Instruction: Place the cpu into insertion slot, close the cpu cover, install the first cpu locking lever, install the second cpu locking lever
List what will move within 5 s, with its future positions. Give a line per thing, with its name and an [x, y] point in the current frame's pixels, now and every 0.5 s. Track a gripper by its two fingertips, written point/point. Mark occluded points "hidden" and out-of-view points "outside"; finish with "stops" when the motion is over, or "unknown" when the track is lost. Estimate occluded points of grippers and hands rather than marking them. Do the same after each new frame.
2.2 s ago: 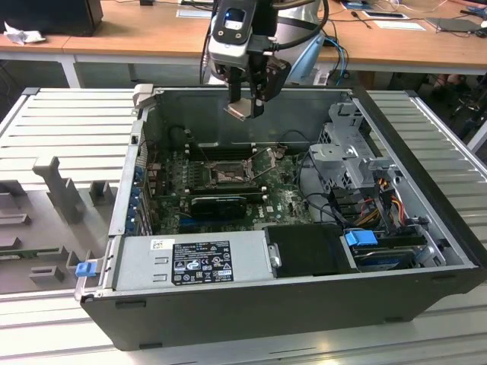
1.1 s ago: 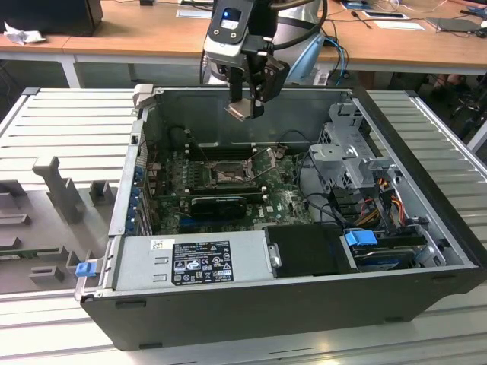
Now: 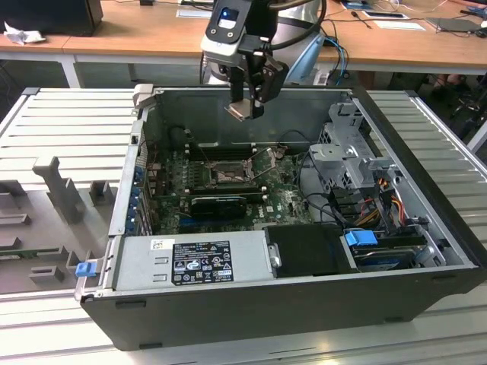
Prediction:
square silver CPU: [242, 109] [243, 111] [243, 112] [243, 113] [244, 113] [244, 115] [244, 117] [244, 120] [244, 122] [244, 125] [243, 129]
gripper: [255, 117]/[239, 104] [255, 119]/[240, 105] [254, 121]/[242, 107] [253, 123]/[243, 108] [253, 123]/[244, 108] [252, 125]/[245, 109] [250, 128]/[245, 112] [249, 130]/[244, 115] [248, 132]/[243, 116] [248, 134]/[243, 118] [246, 139]/[243, 123]

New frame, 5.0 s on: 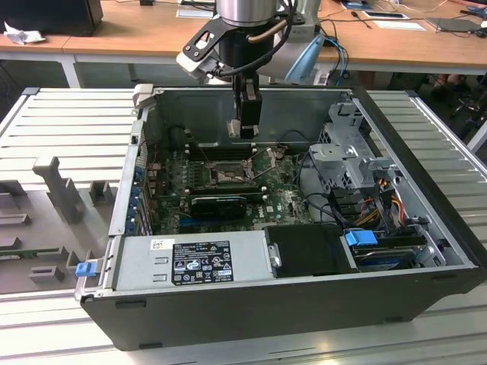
square silver CPU: [243, 129] [239, 132] [238, 137] [237, 141] [237, 144] [237, 147] [237, 149] [236, 151] [236, 152] [235, 155] [234, 158]
gripper: [246, 139]/[243, 123] [241, 143]/[238, 127] [240, 147]/[236, 131] [239, 151]/[236, 135] [239, 155]/[235, 140] [238, 157]/[235, 142] [238, 159]/[235, 143] [238, 160]/[235, 145] [238, 162]/[235, 146] [238, 165]/[235, 149] [236, 169]/[234, 154]

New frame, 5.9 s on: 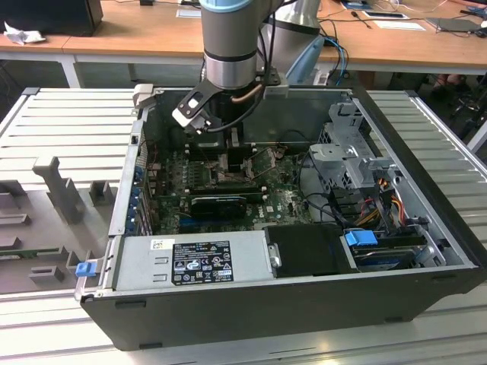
square silver CPU: [233, 163] [232, 164] [231, 166] [231, 167] [231, 169] [231, 170] stops
gripper: [234, 172]/[232, 157] [233, 173]/[231, 157] [232, 175]/[230, 160] [231, 178]/[230, 162] [231, 181]/[229, 165] stops

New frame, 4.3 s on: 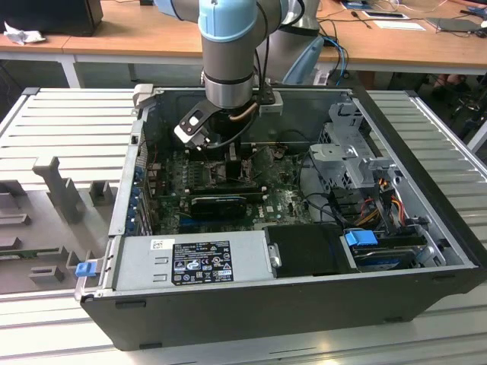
gripper: [232, 183]/[230, 166] [232, 183]/[230, 165] [232, 182]/[230, 164] [232, 179]/[231, 163] [232, 174]/[231, 167] [232, 169]/[232, 169] [232, 167]/[232, 167] [235, 167]/[235, 167] stops

